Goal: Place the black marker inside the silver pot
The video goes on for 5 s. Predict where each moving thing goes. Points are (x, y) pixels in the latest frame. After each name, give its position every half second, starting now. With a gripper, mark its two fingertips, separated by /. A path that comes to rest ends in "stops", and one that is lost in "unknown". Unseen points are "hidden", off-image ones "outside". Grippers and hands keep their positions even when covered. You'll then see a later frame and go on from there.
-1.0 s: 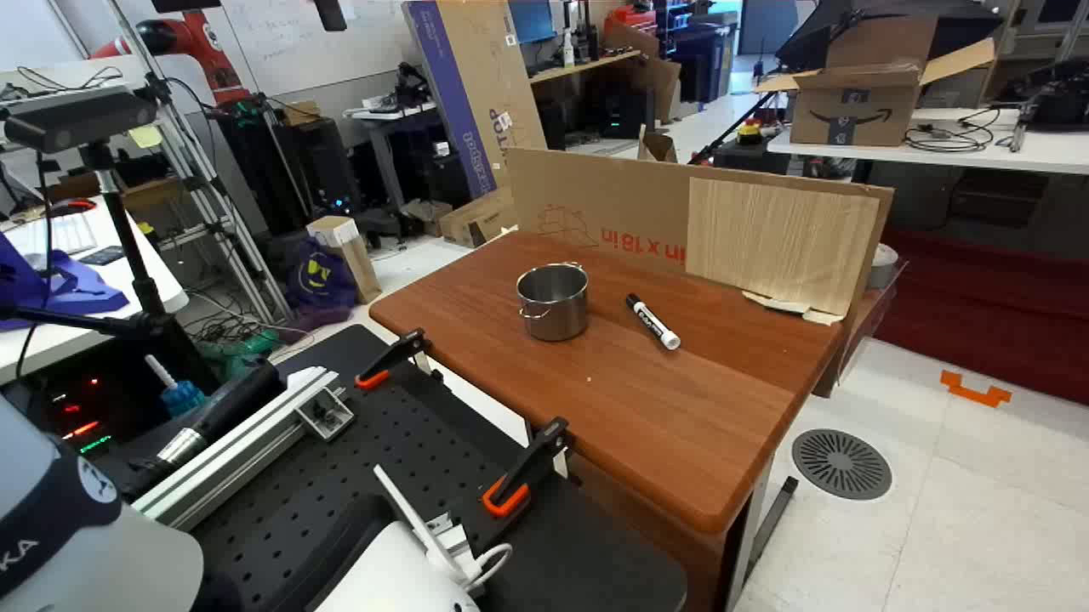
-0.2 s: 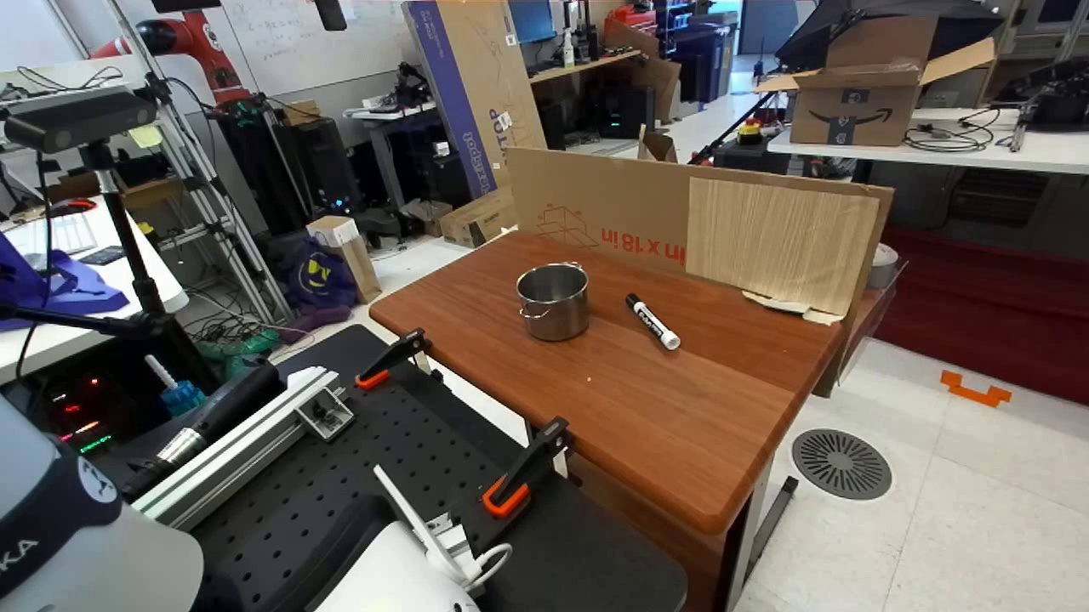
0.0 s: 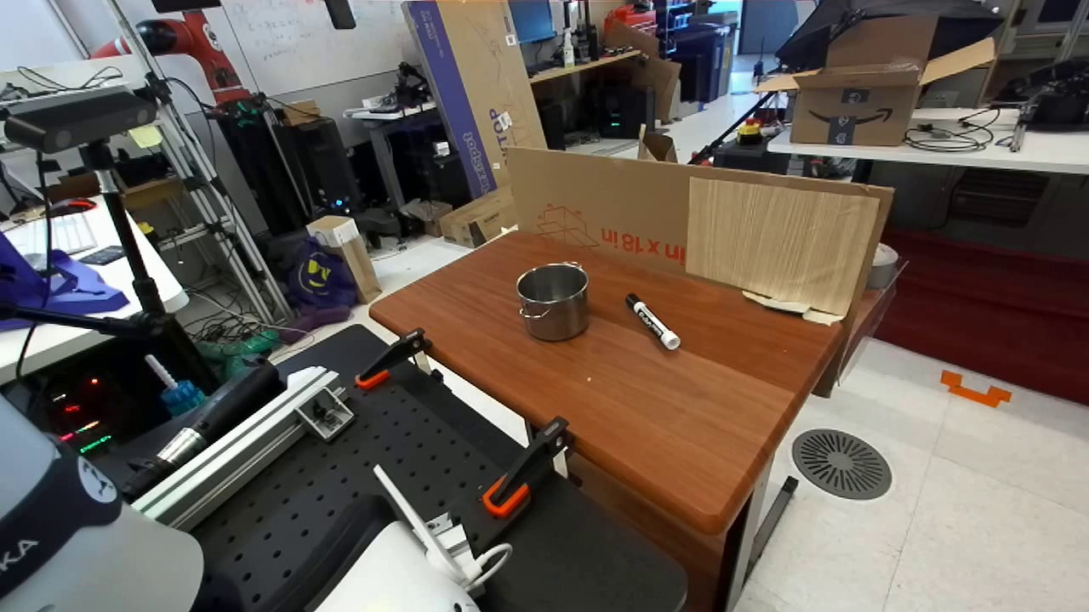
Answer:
black and white marker: (653, 321) (653, 321) (653, 321) (653, 321) (653, 321) (653, 321) (653, 321) (653, 321) (662, 318) (665, 314) (662, 282)
gripper: outside/(349, 25) (535, 8)/(456, 42) (670, 102)/(577, 129) (729, 211)/(647, 233) (722, 267)/(658, 292) (682, 301)/(627, 323) (676, 303)/(621, 323) (676, 310)/(628, 327) (667, 315)/(648, 322) (666, 314)/(655, 318) (664, 279)/(652, 283)

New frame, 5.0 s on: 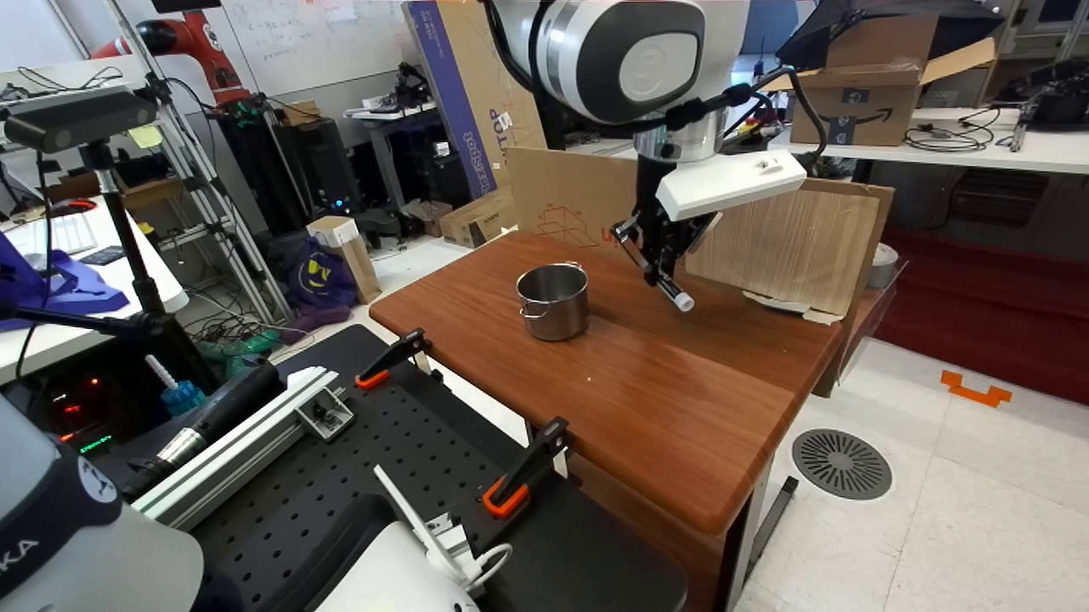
black and white marker: (662, 282) (617, 238) (579, 224) (556, 241) (538, 246) (540, 248) (542, 253) (548, 264) (550, 275) (547, 282) (544, 286)
gripper: (664, 279)/(652, 283) (619, 227)/(606, 231) (577, 213)/(565, 218) (552, 235)/(539, 239) (535, 239)/(523, 243) (535, 238)/(523, 243) (539, 245)/(528, 249) (546, 257)/(534, 261) (556, 260)/(541, 264) (573, 255)/(528, 269) (582, 252)/(526, 269)

